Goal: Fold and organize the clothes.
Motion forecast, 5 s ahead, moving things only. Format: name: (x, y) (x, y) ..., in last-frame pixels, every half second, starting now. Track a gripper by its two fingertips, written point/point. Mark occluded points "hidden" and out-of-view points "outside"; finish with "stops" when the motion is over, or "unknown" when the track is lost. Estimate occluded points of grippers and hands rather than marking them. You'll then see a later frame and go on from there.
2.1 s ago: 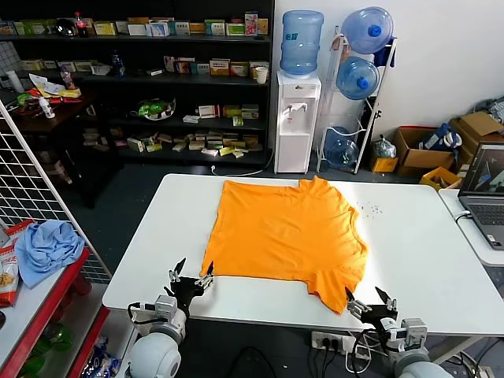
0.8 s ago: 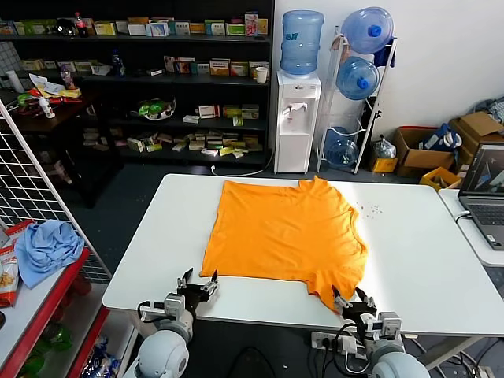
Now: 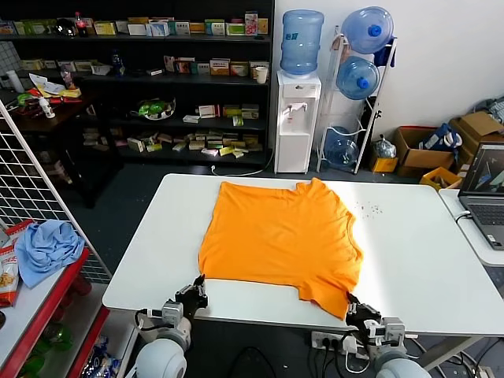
orange T-shirt: (282, 240) (286, 247) (289, 252) (287, 246) (286, 239) (285, 235) (285, 235) (285, 235) (285, 235) (286, 237) (289, 246)
robot's left gripper: (202, 274)/(204, 275) (198, 274)/(200, 274) (204, 269)/(206, 269) (202, 251)/(204, 251) (203, 241)/(205, 241) (190, 244)/(205, 245) (183, 253)/(211, 254) (186, 250)/(212, 251) (197, 255)/(208, 256) (201, 263)/(202, 263) (202, 271)/(204, 272)
robot's right gripper: (351, 295)/(349, 295) (363, 305)/(361, 305) (369, 286)/(366, 286) (362, 257)/(360, 258) (359, 244)/(353, 245) (370, 251)/(348, 254) (371, 268)/(343, 272) (366, 268)/(340, 271) (358, 271)/(349, 273) (361, 272)/(359, 272) (378, 280)/(376, 280)

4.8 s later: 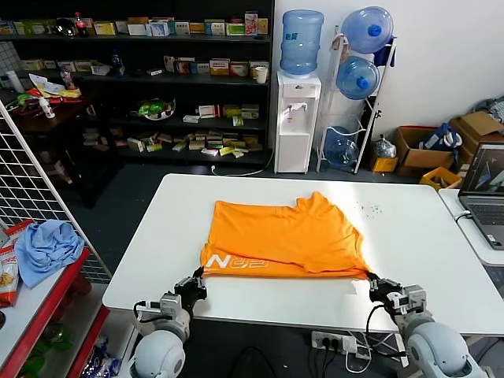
orange T-shirt: (287, 240) (293, 256) (296, 267) (297, 267) (297, 268) (298, 268) (298, 268) (298, 268) (295, 266) (292, 268) (292, 277)
robot's left gripper: (201, 266)/(203, 266) (206, 285)/(207, 285) (206, 296)/(212, 297) (197, 268)/(221, 272) (203, 235)/(230, 239) (201, 218)/(226, 220) (204, 220)/(227, 222) (212, 226)/(225, 227) (217, 227)/(219, 227) (211, 225)/(213, 226) (210, 245)/(212, 245)
robot's right gripper: (371, 274)/(369, 275) (386, 295)/(383, 296) (394, 302)/(384, 304) (394, 271)/(366, 276) (382, 235)/(355, 237) (369, 218)/(345, 218) (353, 222)/(334, 222) (343, 224)/(337, 224) (341, 219)/(339, 219) (356, 225)/(354, 225) (370, 252)/(367, 252)

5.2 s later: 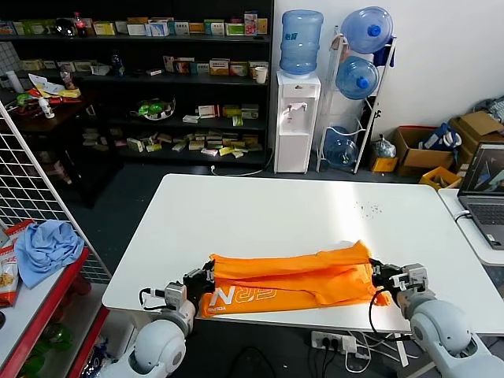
orange T-shirt: (293, 282) (293, 284) (293, 284) (292, 284) (273, 279) (240, 271) (234, 268) (248, 269) (256, 271) stops
robot's left gripper: (213, 258)/(214, 258) (204, 264)/(216, 266) (198, 277)/(225, 278) (208, 282)/(222, 282) (202, 275)/(204, 275) (152, 250)/(154, 250) (175, 244)/(177, 244) (228, 247)/(230, 247) (273, 254)/(278, 254) (264, 245)/(286, 240) (210, 253)/(236, 251)
robot's right gripper: (372, 264)/(370, 264) (376, 278)/(363, 280) (383, 279)/(354, 285) (381, 280)/(351, 286) (379, 278)/(350, 284) (380, 272)/(349, 278) (383, 269)/(353, 275) (387, 268)/(356, 272) (386, 265)/(355, 270) (381, 265)/(351, 269) (380, 267)/(350, 272)

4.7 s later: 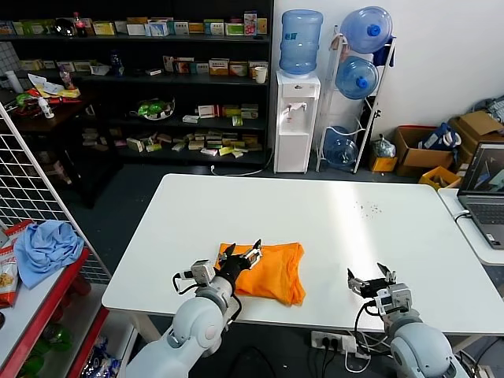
orange T-shirt: (258, 272) (258, 272) (258, 272) (258, 272) (259, 271) (242, 268) (186, 255) (142, 244) (118, 236) (123, 234) (150, 240)
robot's left gripper: (240, 245)/(266, 240) (202, 255)/(227, 254) (205, 260)/(230, 260) (216, 266)/(239, 266) (226, 267)/(237, 267) (219, 260)/(221, 260) (162, 248)/(165, 248) (94, 220)/(96, 221) (81, 203)/(83, 204) (117, 218)/(119, 219) (170, 230)/(172, 231)
robot's right gripper: (380, 266)/(349, 271) (381, 268)/(351, 274) (385, 269)/(355, 275) (384, 268)/(354, 273) (381, 266)/(351, 271) (378, 264)/(348, 269) (368, 261)/(339, 267) (357, 259)/(328, 265) (354, 260)/(326, 266) (357, 264)/(328, 270) (364, 265)/(335, 271)

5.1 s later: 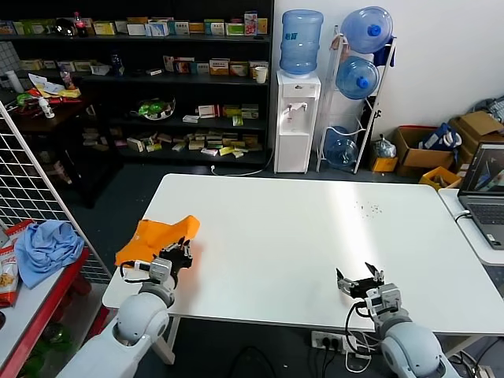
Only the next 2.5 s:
orange T-shirt: (155, 242) (218, 249) (250, 250) (257, 254) stops
robot's left gripper: (181, 233)/(183, 234) (248, 243)/(251, 243) (285, 239)/(294, 238) (249, 233)/(275, 232) (189, 244)/(218, 248) (172, 246)/(201, 252)
robot's right gripper: (366, 265)/(337, 271) (386, 267)/(355, 272) (393, 267)/(362, 272) (388, 262)/(358, 267) (381, 253)/(350, 256) (376, 249)/(346, 252)

